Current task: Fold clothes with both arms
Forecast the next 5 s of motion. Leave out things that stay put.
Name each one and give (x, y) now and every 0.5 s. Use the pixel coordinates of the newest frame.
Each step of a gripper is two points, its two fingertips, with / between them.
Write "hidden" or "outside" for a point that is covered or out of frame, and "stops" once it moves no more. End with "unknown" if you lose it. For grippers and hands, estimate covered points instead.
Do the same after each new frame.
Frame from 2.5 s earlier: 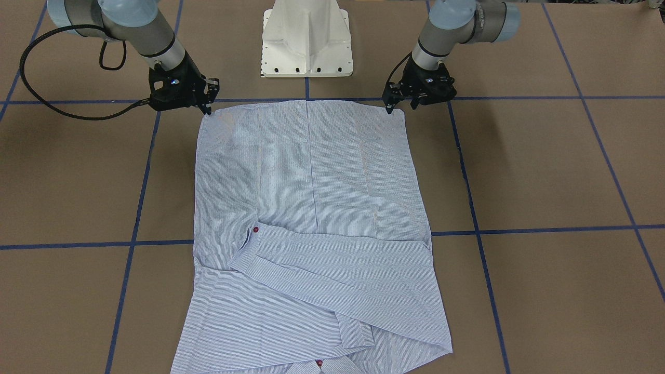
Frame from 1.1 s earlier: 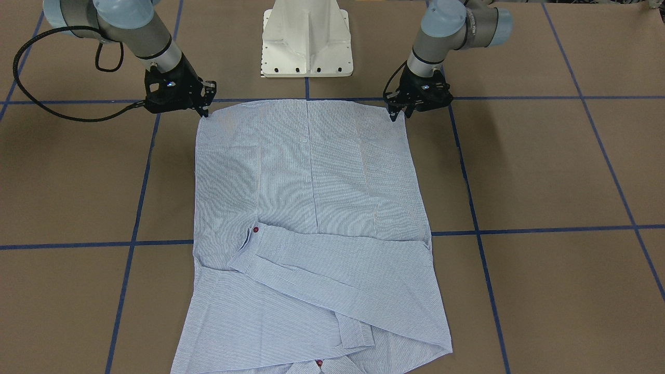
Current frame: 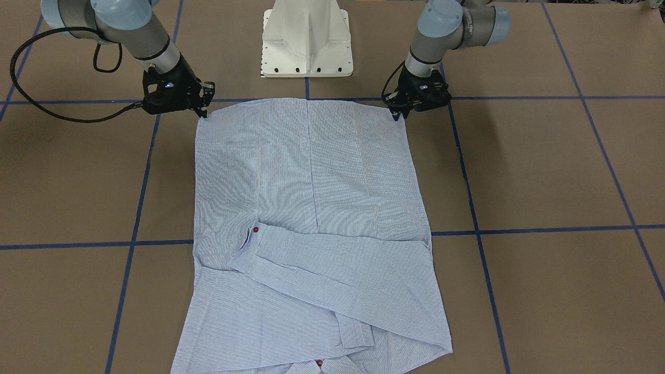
light blue striped shirt: (311, 245) (311, 245) (311, 245) (311, 244) (311, 244) (311, 243) (311, 240) (311, 233) (310, 208) (310, 182) (310, 167)
robot's left gripper: (402, 118)/(393, 120) (400, 119)/(395, 120) (402, 119)/(397, 120) (402, 118)/(397, 120) (400, 117)/(395, 118) (399, 116)/(396, 117) (394, 112)/(394, 112) (390, 85)/(390, 85) (387, 57)/(387, 57) (379, 21)/(378, 21) (382, 28)/(381, 28)
robot's right gripper: (205, 115)/(204, 116) (204, 116)/(204, 116) (204, 117)/(203, 117) (204, 117)/(203, 117) (204, 117)/(203, 117) (203, 119)/(202, 119) (202, 119)/(201, 119) (202, 108)/(201, 108) (186, 75)/(185, 75) (183, 46)/(182, 46) (187, 52)/(186, 52)

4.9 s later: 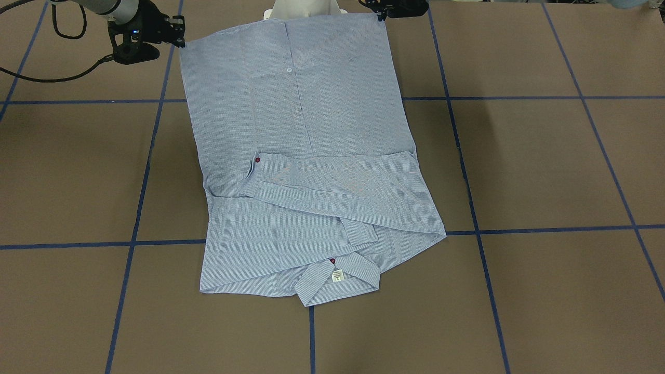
light blue striped shirt: (310, 164) (311, 174) (312, 183) (315, 193) (317, 203) (319, 209) (320, 214) (320, 218) (321, 220) (322, 223) (323, 227)
robot's left gripper: (380, 21)/(379, 21) (389, 50)/(388, 50) (405, 83)/(404, 83) (413, 111)/(412, 112) (430, 138)/(429, 138) (434, 173)/(434, 173) (444, 203)/(444, 203) (457, 221)/(456, 221) (461, 238)/(461, 239) stops
robot's right gripper: (184, 44)/(183, 44) (194, 83)/(194, 83) (189, 116)/(188, 116) (199, 141)/(198, 141) (208, 168)/(207, 168) (215, 202)/(214, 202) (215, 233)/(213, 233) (212, 261)/(210, 261) (210, 269)/(209, 269) stops

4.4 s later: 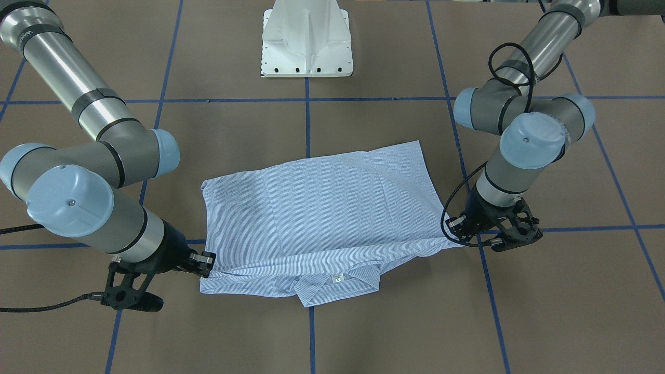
light blue striped shirt: (322, 222) (323, 226) (324, 231) (324, 233) (324, 233) (324, 233) (323, 232) (322, 230) (316, 226) (295, 211) (274, 189)
robot's left gripper: (462, 241)/(462, 241) (460, 242)/(459, 242) (472, 239)/(449, 245) (478, 234)/(442, 242) (473, 229)/(437, 237) (470, 226)/(434, 235) (469, 224)/(432, 232) (470, 224)/(433, 232) (470, 220)/(433, 228) stops
robot's right gripper: (208, 272)/(207, 272) (207, 272)/(206, 272) (213, 275)/(196, 273) (224, 269)/(185, 265) (228, 222)/(192, 222) (226, 196)/(192, 197) (230, 192)/(201, 194) (218, 192)/(216, 192) (210, 180)/(209, 180) (198, 159)/(197, 159) (170, 113)/(169, 113)

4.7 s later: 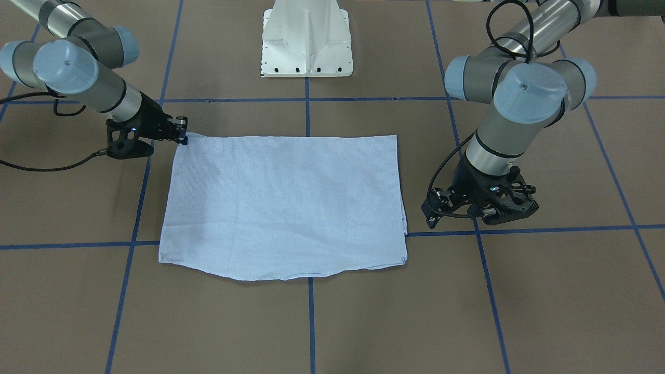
light blue striped shirt: (286, 205) (266, 177) (246, 149) (225, 122) (224, 121) (224, 121) (224, 122) (224, 122) (226, 122) (228, 124) (230, 126)
robot's left gripper: (468, 218)/(431, 226) (467, 215)/(429, 224) (464, 209)/(426, 218) (461, 202)/(423, 210) (436, 185)/(397, 189) (385, 137)/(350, 138) (362, 114)/(332, 115) (352, 103)/(326, 104) (348, 110)/(327, 111) (340, 113)/(334, 113) (336, 111)/(335, 111)
robot's right gripper: (186, 142)/(186, 142) (166, 87)/(165, 87) (177, 40)/(176, 40) (174, 25)/(174, 25) (170, 47)/(151, 45) (161, 82)/(132, 80) (149, 102)/(120, 104) (147, 108)/(118, 110) stops

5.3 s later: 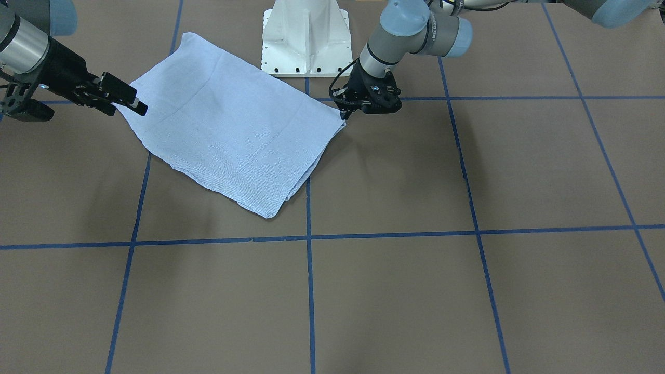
light blue striped shirt: (232, 127) (245, 152) (259, 177) (269, 196) (279, 213) (286, 225) stops
robot's left gripper: (342, 119)/(342, 119) (361, 172)/(361, 172) (356, 232)/(355, 232) (357, 285)/(356, 285) (365, 312)/(364, 312) (367, 315)/(362, 315) (383, 299)/(342, 298) (402, 240)/(365, 237) (398, 172)/(364, 172) (365, 132)/(334, 133) (352, 118)/(325, 119)
robot's right gripper: (146, 112)/(117, 113) (146, 112)/(117, 113) (143, 116)/(114, 116) (139, 119)/(109, 119) (138, 121)/(108, 121) (138, 122)/(109, 122) (144, 122)/(114, 124) (149, 122)/(118, 126) stops

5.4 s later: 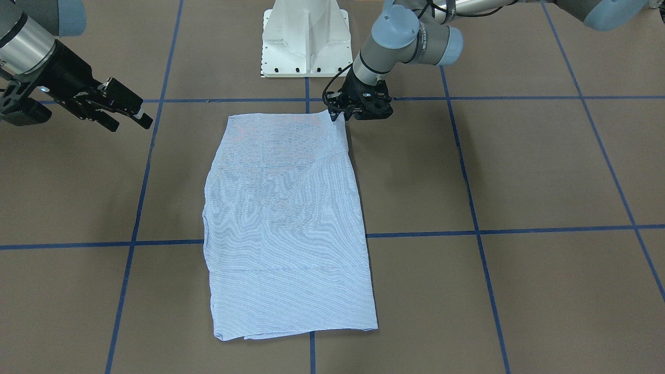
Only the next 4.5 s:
robot's right gripper: (150, 126)/(119, 129) (151, 127)/(120, 130) (151, 127)/(121, 130) (176, 127)/(144, 129) (227, 126)/(196, 123) (268, 120)/(239, 108) stops

